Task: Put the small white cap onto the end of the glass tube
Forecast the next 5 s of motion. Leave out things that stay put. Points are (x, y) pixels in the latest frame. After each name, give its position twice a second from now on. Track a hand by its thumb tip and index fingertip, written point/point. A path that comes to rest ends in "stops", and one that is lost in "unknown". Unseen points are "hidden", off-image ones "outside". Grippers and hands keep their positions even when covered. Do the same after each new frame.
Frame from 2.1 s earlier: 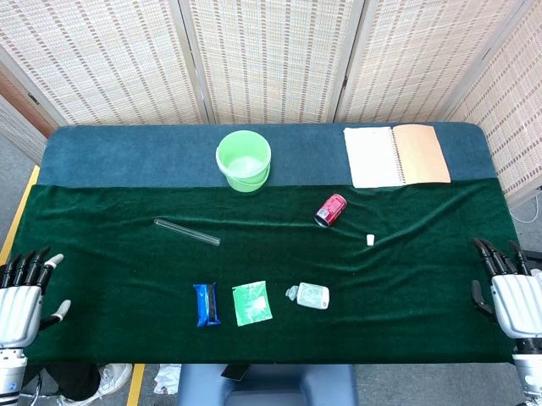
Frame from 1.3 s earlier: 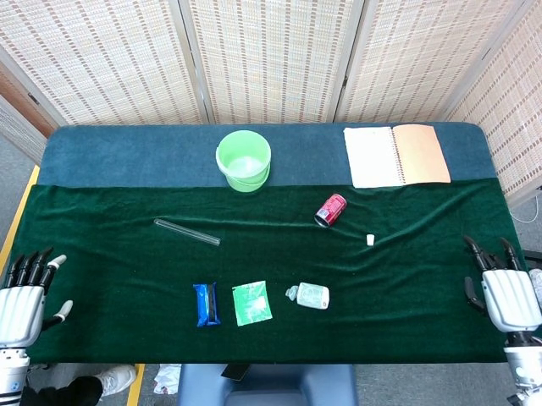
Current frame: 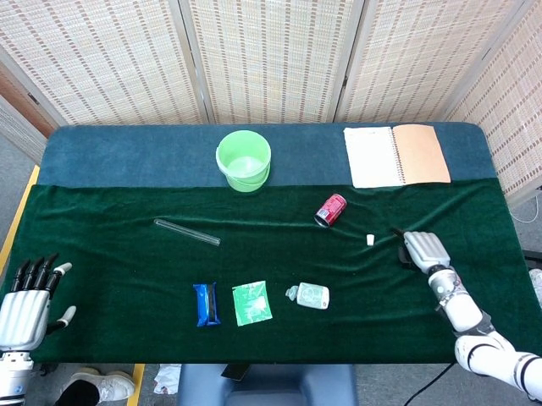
right robot hand: (401, 249)/(393, 230) (384, 246)/(375, 230) (377, 253)/(368, 239) (380, 259)/(368, 244) (386, 261)/(374, 245) (390, 252)/(379, 233) (387, 262)/(383, 226) (382, 257)/(377, 235) (376, 253)/(372, 241) stops

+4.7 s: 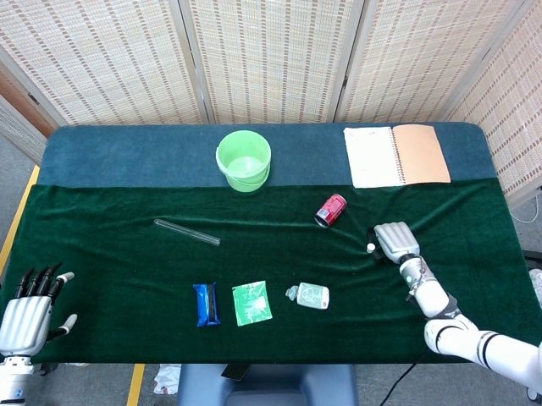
small white cap: (371, 248) (369, 249) (366, 244) (365, 241) (383, 243) (394, 244) (395, 244) (394, 244) (393, 243) (362, 243) (324, 248)
glass tube: (187, 232) (187, 232) (187, 232) (187, 232) (187, 232) (187, 232) (187, 232) (187, 232) (188, 230) (207, 239) (234, 252)
left robot hand: (75, 316)/(73, 275) (75, 316)/(73, 275) (93, 298)/(94, 260) (117, 277)/(122, 243) (165, 255)/(177, 227) (194, 241)/(206, 221) (188, 241)/(197, 223) (183, 240)/(191, 224) (183, 237)/(190, 223) (205, 245)/(209, 231) (234, 258)/(238, 244)
right robot hand: (373, 253)/(371, 241) (372, 253)/(369, 242) (370, 249)/(367, 238) (369, 246)/(367, 234) (388, 248)/(386, 237) (398, 250)/(395, 238) (400, 249)/(397, 237) (399, 249)/(397, 237) (398, 248)/(396, 236) (368, 249)/(364, 236) (331, 253)/(326, 240)

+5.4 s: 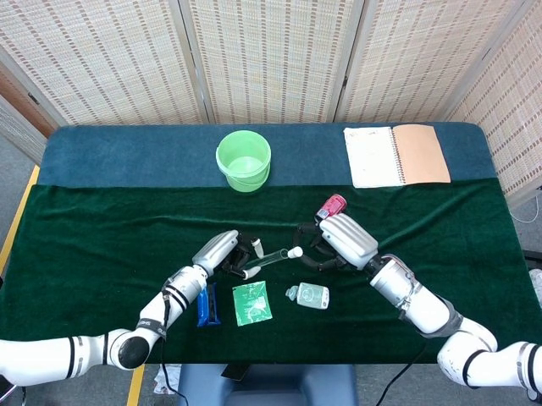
small white cap: (295, 253) (291, 253) (294, 255) (291, 258) (288, 257) (287, 257) (284, 250) (267, 254) (249, 252) (245, 252) (245, 255)
glass tube: (257, 262) (260, 266) (259, 266) (259, 267) (260, 267) (257, 263) (252, 259) (232, 252) (214, 247) stops
left robot hand: (257, 269)/(261, 255) (262, 272)/(264, 258) (261, 272)/(263, 259) (262, 272)/(264, 259) (264, 272)/(266, 258) (261, 269)/(263, 256) (253, 265)/(255, 252) (227, 258)/(229, 245) (210, 254)/(212, 242) (200, 249)/(203, 233) (172, 241)/(176, 216)
right robot hand: (302, 258)/(296, 244) (297, 258)/(292, 244) (301, 260)/(296, 247) (298, 262)/(292, 249) (295, 262)/(289, 249) (296, 261)/(289, 249) (296, 254)/(292, 244) (327, 247)/(322, 242) (359, 244)/(354, 239) (378, 242)/(372, 239) (404, 242)/(397, 232)

